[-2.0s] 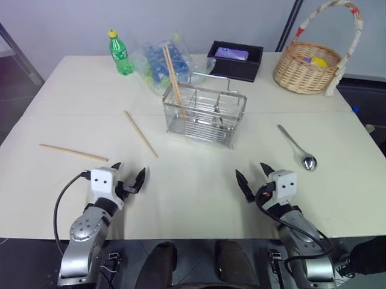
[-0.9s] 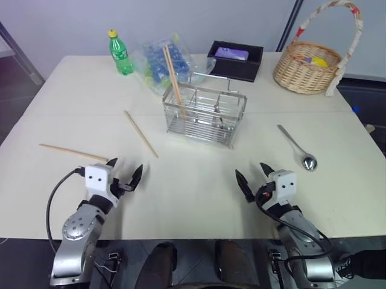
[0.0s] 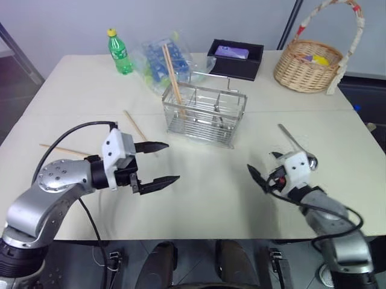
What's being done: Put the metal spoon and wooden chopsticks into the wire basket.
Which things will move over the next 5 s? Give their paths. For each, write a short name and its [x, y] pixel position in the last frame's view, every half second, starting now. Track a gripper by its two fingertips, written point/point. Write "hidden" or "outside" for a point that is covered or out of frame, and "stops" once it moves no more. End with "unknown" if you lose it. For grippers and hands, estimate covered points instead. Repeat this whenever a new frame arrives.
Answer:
metal spoon: [299, 148] [299, 148] [299, 148] [299, 148] [295, 149] [298, 121] [281, 78] [248, 41] [234, 55] [230, 102] [236, 106]
left gripper: [169, 146]/[180, 176] [169, 141]/[181, 168] [167, 139]/[180, 166] [163, 138]/[178, 164] [161, 139]/[177, 164] [166, 136]/[180, 164] [165, 132]/[179, 159] [163, 128]/[178, 154] [160, 126]/[176, 151] [157, 126]/[175, 150] [146, 124]/[166, 143]
right gripper: [247, 164]/[272, 152] [279, 145]/[306, 133] [286, 144]/[307, 133] [283, 145]/[298, 137] [285, 147]/[290, 144] [291, 118]/[294, 116] [276, 72]/[280, 71] [245, 27]/[250, 27] [232, 50]/[237, 49] [217, 64]/[233, 63] [225, 72]/[250, 62]

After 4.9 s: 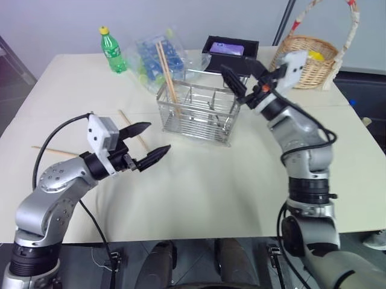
wooden chopstick: [141, 134] [141, 134] [141, 134] [141, 134] [141, 134] [141, 134] [141, 134] [141, 134] [131, 116] [115, 90] [117, 47]
left gripper: [151, 123]/[171, 145] [122, 125]/[146, 134] [118, 127]/[142, 133] [113, 122]/[138, 124] [112, 122]/[139, 117] [113, 128]/[141, 120] [120, 132]/[145, 124] [132, 131]/[142, 127] [126, 110]/[129, 109] [111, 82]/[114, 81] [113, 32]/[116, 31]
right gripper: [221, 66]/[247, 58] [240, 99]/[262, 78] [249, 145]/[265, 118] [248, 164]/[262, 134] [246, 171]/[260, 140] [244, 171]/[256, 141] [240, 171]/[253, 141] [241, 171]/[254, 142] [245, 173]/[257, 143] [247, 174]/[260, 144] [251, 171]/[265, 142]

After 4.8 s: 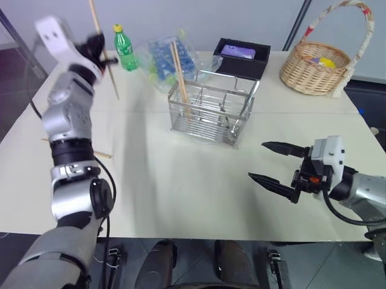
wooden chopstick: [104, 48] [136, 46] [169, 44] [183, 54] [183, 72] [181, 82] stops
left gripper: [99, 34]/[103, 33] [133, 28]/[137, 28] [168, 22]/[172, 23] [181, 30]/[189, 32] [178, 46]/[194, 51] [148, 50]/[171, 53] [94, 81]/[122, 78] [79, 142]/[107, 135] [67, 156]/[96, 141] [66, 159]/[88, 144] [69, 158]/[81, 146]
right gripper: [248, 173]/[261, 144] [254, 166]/[270, 140] [261, 159]/[279, 136] [267, 157]/[287, 135] [271, 160]/[289, 137] [269, 159]/[287, 135] [261, 155]/[277, 129] [256, 158]/[270, 131] [256, 161]/[270, 134] [261, 162]/[275, 135] [268, 162]/[283, 135]

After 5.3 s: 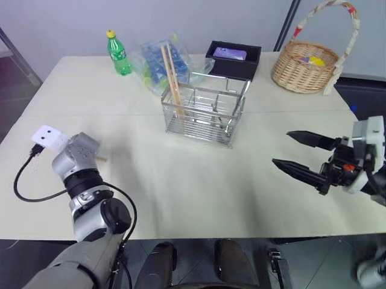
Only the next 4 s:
wooden chopstick: [74, 152] [63, 160] [65, 76] [138, 18] [173, 40] [179, 53] [187, 71] [193, 93] [193, 93]
left gripper: [71, 154]/[75, 150] [63, 162]/[66, 160] [59, 66]/[62, 65] [136, 0]/[141, 1] [173, 17]/[177, 19] [178, 38]/[183, 39] [178, 48]/[191, 52] [175, 45]/[196, 54] [153, 55]/[174, 71]
right gripper: [272, 160]/[286, 133] [272, 158]/[287, 131] [270, 157]/[286, 131] [264, 151]/[280, 127] [262, 151]/[280, 128] [262, 151]/[281, 128] [262, 151]/[282, 128] [261, 148]/[280, 125] [248, 148]/[265, 124]

